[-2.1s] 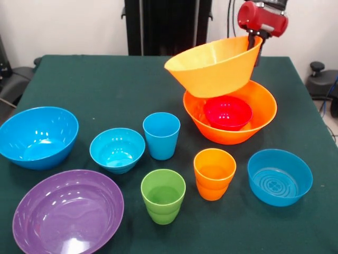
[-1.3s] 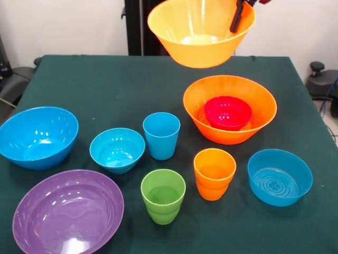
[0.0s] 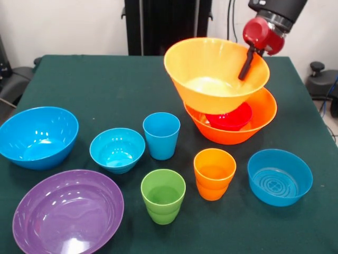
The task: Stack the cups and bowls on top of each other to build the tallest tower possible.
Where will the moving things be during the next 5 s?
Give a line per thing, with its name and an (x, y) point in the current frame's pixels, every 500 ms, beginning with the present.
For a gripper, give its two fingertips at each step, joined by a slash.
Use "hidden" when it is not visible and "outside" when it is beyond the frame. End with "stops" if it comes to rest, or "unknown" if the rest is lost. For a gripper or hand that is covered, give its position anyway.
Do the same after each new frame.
large yellow bowl: (216, 75) (222, 89) (230, 90) (231, 92) (226, 94) (219, 94) (220, 92) (225, 92) (232, 92) (241, 94) (241, 95)
robot gripper: (241, 79)/(245, 80) (251, 90)/(255, 91) (260, 90)/(265, 91) (260, 92)/(265, 93) (252, 95)/(256, 96) (240, 96)/(244, 97) (241, 94)/(245, 95) (246, 92)/(251, 93) (255, 91)/(259, 92) (255, 91)/(269, 92) (256, 89)/(271, 92)

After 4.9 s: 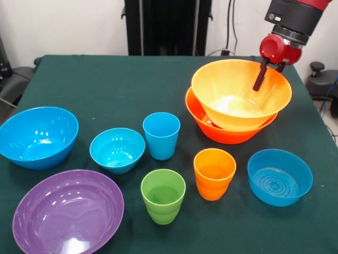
robot gripper: (256, 89)/(271, 92) (256, 89)/(271, 92) (263, 83)/(277, 84) (269, 72)/(281, 73) (270, 64)/(285, 64) (249, 61)/(270, 61) (232, 67)/(256, 67) (233, 73)/(258, 73) (237, 79)/(262, 78) (238, 86)/(263, 84) (237, 91)/(261, 88)

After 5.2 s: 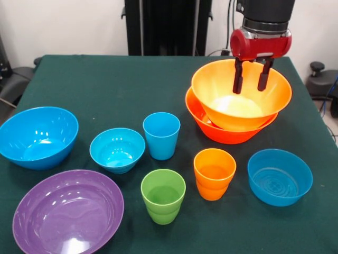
robot gripper: (237, 93)/(261, 90) (234, 94)/(259, 91) (229, 95)/(254, 92) (223, 96)/(247, 93) (220, 100)/(243, 96) (216, 101)/(238, 97) (212, 98)/(234, 95) (205, 95)/(228, 92) (199, 93)/(220, 90) (193, 91)/(214, 88) (189, 89)/(210, 86)

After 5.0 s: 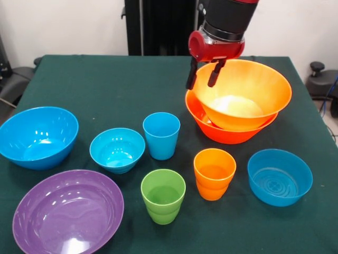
large yellow bowl: (241, 95) (240, 94) (232, 93) (223, 89) stops
robot gripper: (189, 89)/(210, 86) (180, 86)/(201, 84) (170, 81)/(191, 80) (162, 74)/(183, 75) (161, 72)/(183, 72) (160, 65)/(181, 66) (178, 57)/(201, 56) (170, 55)/(194, 57) (120, 72)/(148, 68) (89, 97)/(118, 89) (79, 132)/(104, 117)

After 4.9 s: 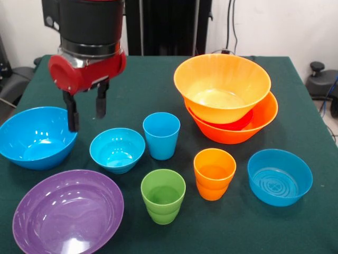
robot gripper: (73, 131)/(100, 117) (100, 133)/(116, 114) (165, 120)/(158, 99) (170, 121)/(159, 100) (158, 123)/(148, 102) (151, 122)/(141, 101) (146, 116)/(136, 96) (134, 117)/(126, 97) (117, 122)/(112, 101) (117, 129)/(111, 109) (122, 139)/(116, 119)

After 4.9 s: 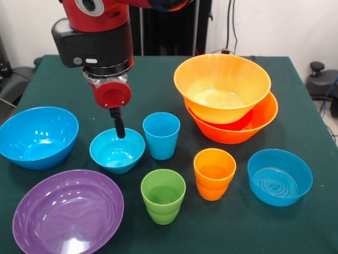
robot gripper: (121, 138)/(116, 117) (123, 147)/(117, 127) (118, 154)/(112, 135) (119, 157)/(114, 140) (119, 158)/(114, 141) (120, 157)/(115, 140) (121, 151)/(116, 133) (126, 148)/(119, 129) (124, 147)/(118, 129) (120, 145)/(116, 130) (117, 143)/(114, 132)

